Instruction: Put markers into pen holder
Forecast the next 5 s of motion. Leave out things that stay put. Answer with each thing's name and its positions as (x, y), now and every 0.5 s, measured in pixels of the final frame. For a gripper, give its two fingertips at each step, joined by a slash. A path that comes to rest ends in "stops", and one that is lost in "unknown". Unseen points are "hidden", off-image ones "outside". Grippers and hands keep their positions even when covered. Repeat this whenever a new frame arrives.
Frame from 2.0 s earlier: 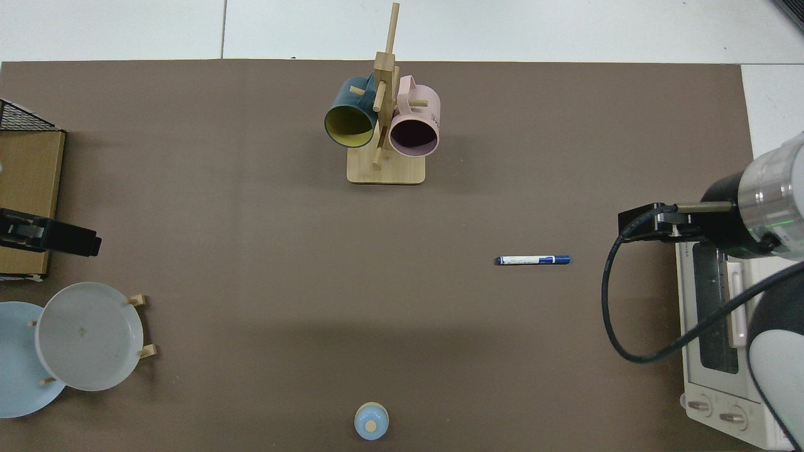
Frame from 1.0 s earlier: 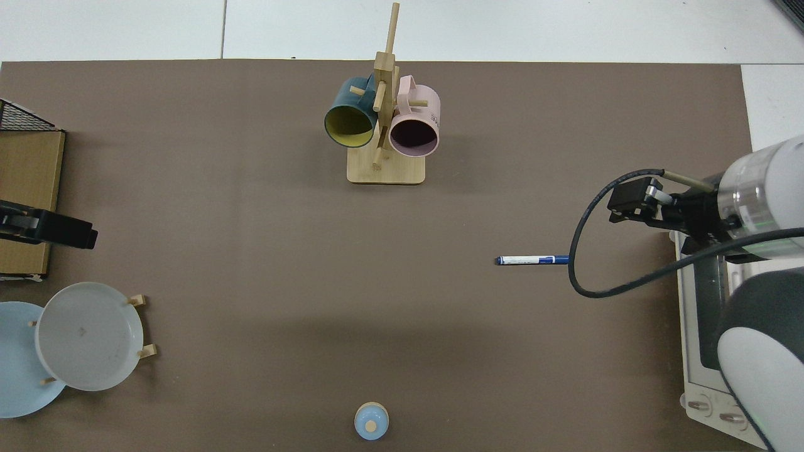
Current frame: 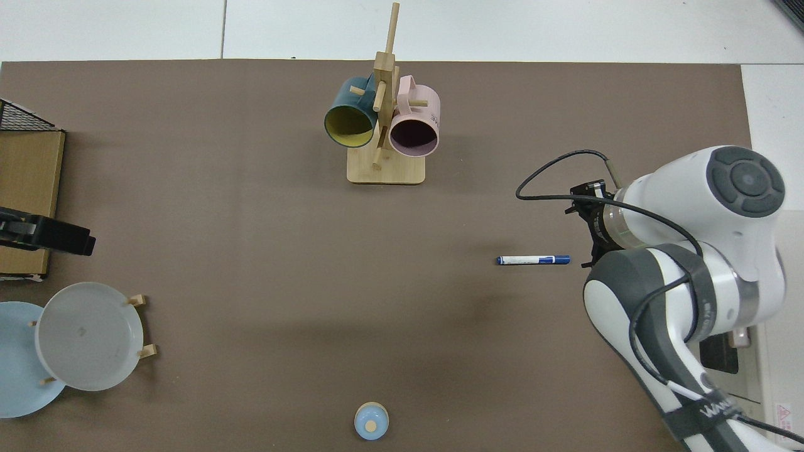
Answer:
blue and white marker: (533, 260) (533, 260) (533, 260) (533, 259) (536, 257) (539, 256) (516, 270) (471, 291) (395, 321) (335, 326) (316, 315)
robot's left gripper: (87, 248)/(13, 237) (86, 249)/(13, 238) (87, 253)/(14, 242) (88, 257)/(15, 246) (92, 260)/(19, 248) (91, 261)/(18, 250) (91, 260)/(19, 249) (99, 266)/(31, 244) (123, 274)/(88, 216) (222, 307)/(202, 244) (276, 327)/(261, 266)
robot's right gripper: (585, 263)/(569, 214) (559, 274)/(550, 229) (547, 274)/(539, 234) (545, 272)/(537, 237) (543, 258)/(541, 250) (555, 257)/(553, 249) (547, 261)/(544, 252) (507, 284)/(504, 274) (416, 330)/(414, 319) (352, 328)/(351, 318) (340, 318)/(340, 308)

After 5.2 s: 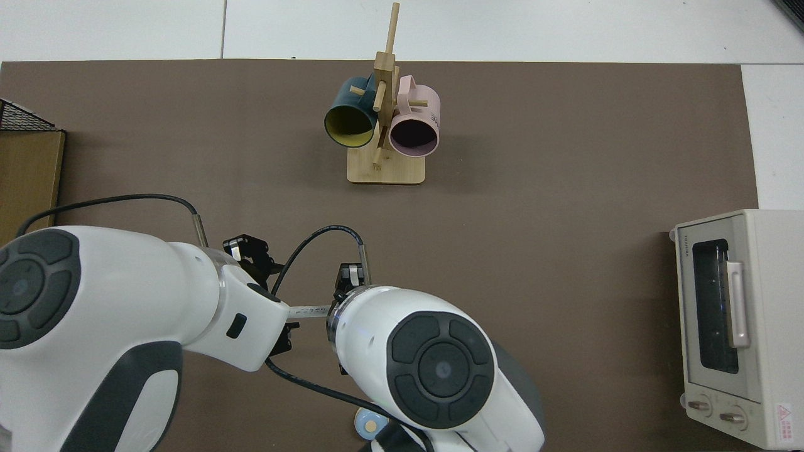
blue and white marker: (313, 311) (313, 309) (313, 309) (313, 311) (313, 313) (304, 304) (238, 284) (98, 259) (21, 247) hidden hidden
robot's left gripper: (294, 326)/(280, 271) (303, 323)/(295, 281) (311, 329)/(304, 287) (308, 339)/(301, 298) (304, 322)/(302, 309) (296, 319)/(293, 306) (216, 307)/(212, 295) (42, 282)/(36, 268) outside outside outside
robot's right gripper: (339, 316)/(339, 306) (340, 314)/(340, 304) (341, 314)/(341, 304) (340, 314)/(340, 303) (339, 318)/(339, 307) (373, 299)/(372, 258) (524, 290)/(485, 236) (626, 256)/(561, 242) (666, 231)/(593, 232) (680, 208)/(607, 211) (701, 205)/(627, 206)

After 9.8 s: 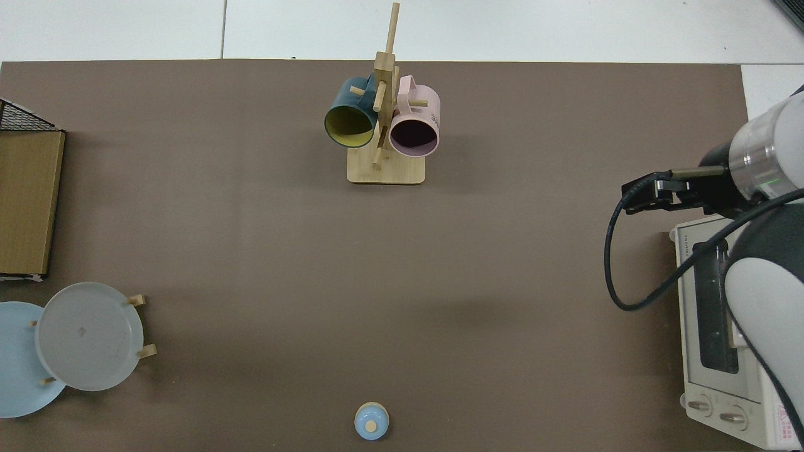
robot's left gripper: outside outside (74, 254)/(15, 218) (138, 246)/(74, 224) (140, 248)/(74, 228) (135, 248)/(68, 227) (133, 243)/(63, 225) stops

